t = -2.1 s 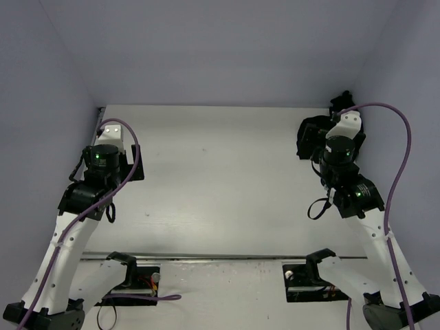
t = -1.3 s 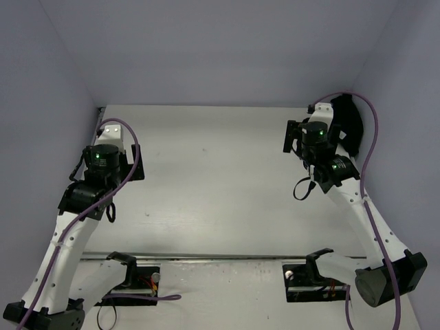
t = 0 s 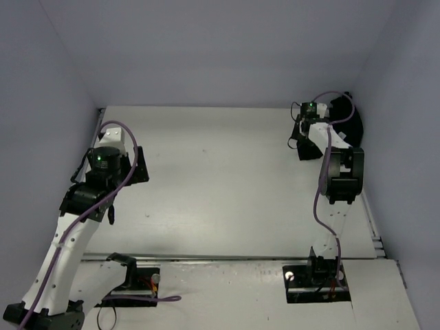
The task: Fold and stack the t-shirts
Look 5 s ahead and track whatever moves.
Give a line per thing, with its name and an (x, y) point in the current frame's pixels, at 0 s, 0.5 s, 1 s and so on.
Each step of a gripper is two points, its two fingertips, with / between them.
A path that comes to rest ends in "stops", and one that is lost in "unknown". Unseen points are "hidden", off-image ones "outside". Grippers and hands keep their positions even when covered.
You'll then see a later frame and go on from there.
black t-shirt: (331, 131) (331, 131) (319, 130) (280, 128) (223, 149) (223, 149) (223, 149) (222, 148) (221, 153) (215, 178) (215, 178)
left gripper: (108, 148)/(139, 147) (109, 152)/(140, 151) (100, 149)/(133, 147) (73, 140)/(112, 134) (93, 161)/(126, 158) (137, 175)/(160, 174) (144, 181)/(163, 178) (153, 173)/(156, 173) (143, 137)/(150, 137) (122, 95)/(149, 92) (198, 172)/(220, 179)
right gripper: (298, 128)/(318, 133) (296, 138)/(316, 142) (280, 135)/(283, 136) (211, 112)/(214, 112) (200, 134)/(223, 130) (263, 130)/(284, 131) (253, 142)/(272, 143) (238, 155)/(256, 155) (220, 169)/(229, 167) (220, 145)/(243, 140) (274, 135)/(296, 136)

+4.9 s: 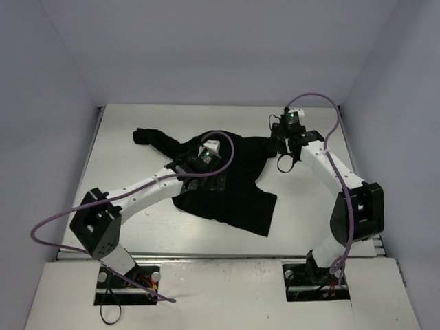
black t-shirt: (215, 178) (213, 176) (194, 160) (187, 158) (187, 158) (187, 157) (187, 148) (186, 144) (183, 141) (182, 140) (195, 154)
left gripper: (199, 170)/(221, 177) (191, 184)/(210, 187) (157, 157)/(177, 158) (150, 154)/(173, 153) (149, 191)/(167, 188) (157, 191)/(161, 190) (152, 145)/(156, 145) (146, 131)/(150, 131) (139, 117)/(143, 117) (124, 124)/(128, 124) (130, 157)/(134, 157)
right gripper: (273, 134)/(295, 135) (283, 140)/(305, 143) (284, 140)/(306, 144) (280, 142)/(302, 146) (270, 149)/(292, 152) (261, 153)/(283, 154) (251, 159)/(272, 160) (245, 159)/(264, 159) (249, 143)/(254, 143) (245, 121)/(249, 121) (250, 146)/(262, 146)

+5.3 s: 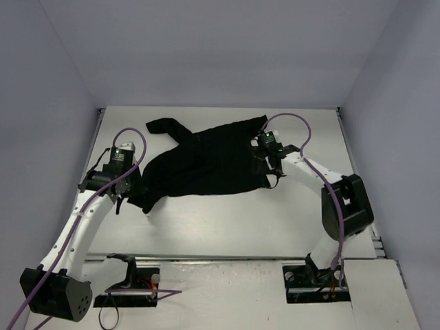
black t-shirt: (203, 162) (201, 153) (197, 142) (194, 129) (202, 119) (207, 123) (210, 135) (214, 151) (209, 177) (211, 191) (214, 184)
left gripper: (135, 176)/(138, 176) (127, 148)/(131, 148) (118, 113)/(121, 113) (106, 78)/(110, 78) (72, 47)/(76, 47) (49, 31)/(54, 31) (34, 51)/(39, 52) (20, 76)/(26, 77) (78, 59)/(83, 62) (134, 97)/(138, 98) (145, 89)/(163, 86)
right gripper: (254, 164)/(271, 163) (263, 148)/(273, 149) (272, 122)/(279, 123) (283, 96)/(287, 97) (341, 67)/(346, 67) (380, 51)/(386, 52) (404, 69)/(409, 70) (427, 91)/(432, 91) (372, 93)/(377, 93) (297, 125)/(301, 126) (280, 104)/(296, 106)

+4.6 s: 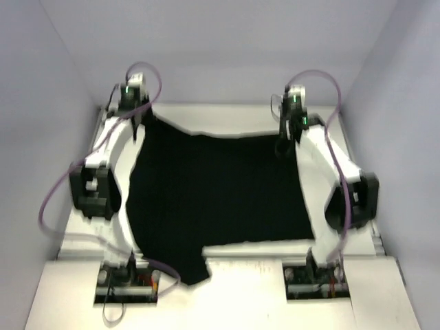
black t-shirt: (212, 194) (214, 181) (214, 181) (214, 171) (213, 159) (212, 156) stops
left gripper: (145, 105)/(149, 105) (145, 85)/(166, 81) (157, 119)/(179, 117) (163, 122)/(183, 121) (168, 123)/(186, 123) (155, 142)/(176, 140) (153, 177)/(176, 174) (154, 197)/(177, 193) (147, 189)/(169, 184) (145, 184)/(167, 180) (144, 184)/(166, 179)
right gripper: (282, 132)/(286, 133) (279, 97)/(299, 99) (282, 127)/(302, 129) (280, 132)/(298, 135) (277, 136)/(295, 139) (286, 143)/(305, 147) (292, 153)/(311, 158) (291, 161)/(311, 166) (290, 170)/(308, 176) (290, 177)/(305, 181) (295, 179)/(299, 181)

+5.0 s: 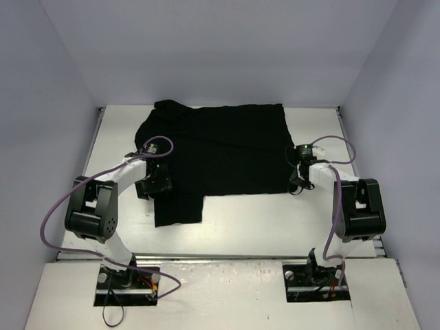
black t-shirt: (212, 155) (212, 157) (212, 157) (212, 157) (216, 157) (217, 153) (217, 149) (218, 147) stops
left gripper: (144, 184)/(166, 179) (141, 204)/(164, 198) (147, 213)/(164, 209) (155, 213)/(159, 211) (144, 191)/(147, 190) (142, 155)/(145, 154) (159, 119)/(162, 119) (162, 115)/(165, 115) (159, 114)/(162, 114) (162, 115)/(166, 115) (163, 113)/(167, 113)
right gripper: (295, 179)/(298, 181) (295, 179)/(298, 181) (296, 180)/(299, 181) (296, 181)/(299, 182) (299, 181)/(302, 182) (302, 172)/(305, 173) (297, 161)/(301, 162) (293, 149)/(296, 151) (291, 146)/(295, 148) (291, 145)/(297, 146) (292, 139)/(309, 143)

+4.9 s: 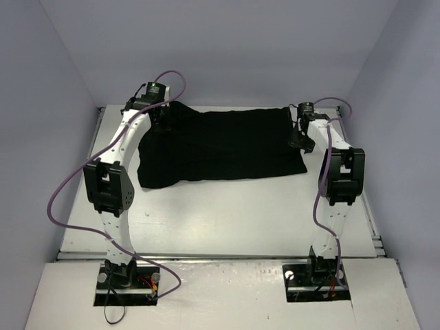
black t-shirt: (218, 144) (219, 143) (219, 143) (219, 143) (219, 144) (219, 145) (220, 150) (220, 156) (219, 159) stops
left gripper: (162, 115)/(166, 115) (165, 105)/(171, 105) (152, 118)/(167, 117) (134, 149)/(155, 146) (126, 169)/(146, 163) (132, 170)/(142, 167) (136, 172)/(140, 171) (129, 161)/(135, 159) (139, 158)/(145, 156) (152, 166)/(157, 164) (145, 165)/(158, 162)
right gripper: (291, 138)/(307, 142) (296, 143)/(315, 148) (296, 146)/(316, 152) (295, 149)/(315, 155) (295, 152)/(315, 157) (298, 161)/(311, 164) (303, 170)/(309, 172) (308, 164)/(317, 167) (304, 159)/(313, 162) (302, 165)/(307, 166) (296, 151)/(310, 153)

